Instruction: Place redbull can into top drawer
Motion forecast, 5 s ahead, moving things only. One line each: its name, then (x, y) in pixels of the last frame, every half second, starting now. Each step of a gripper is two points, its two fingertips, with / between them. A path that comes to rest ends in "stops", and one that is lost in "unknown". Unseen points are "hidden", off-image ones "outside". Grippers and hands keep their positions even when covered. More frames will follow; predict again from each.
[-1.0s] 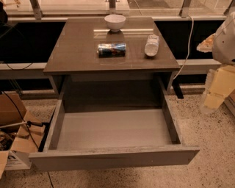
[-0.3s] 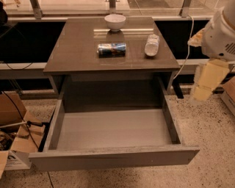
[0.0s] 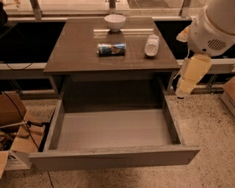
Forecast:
robot gripper: (181, 95)/(177, 39) (177, 97)/(176, 41) (158, 87)/(159, 38) (135, 74)/(140, 33) (129, 72)/(135, 35) (124, 73)/(133, 38) (120, 68)/(130, 37) (116, 63)/(127, 36) (111, 61)/(120, 36) (106, 61)/(113, 38) (104, 59)/(109, 43)

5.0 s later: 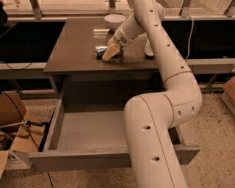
blue and silver Red Bull can: (109, 52) (108, 51) (113, 45) (121, 36) (120, 27) (122, 36) (121, 49) (119, 63) (117, 78) (117, 92) (118, 105)
robot gripper: (104, 59)/(109, 43) (105, 58)/(109, 44) (110, 51)/(114, 38) (118, 42)/(121, 29) (116, 33)/(120, 20) (116, 43)/(121, 29) (115, 56)/(120, 42) (113, 71)/(118, 57) (112, 85)/(116, 72) (113, 99)/(117, 86) (114, 112)/(118, 100)

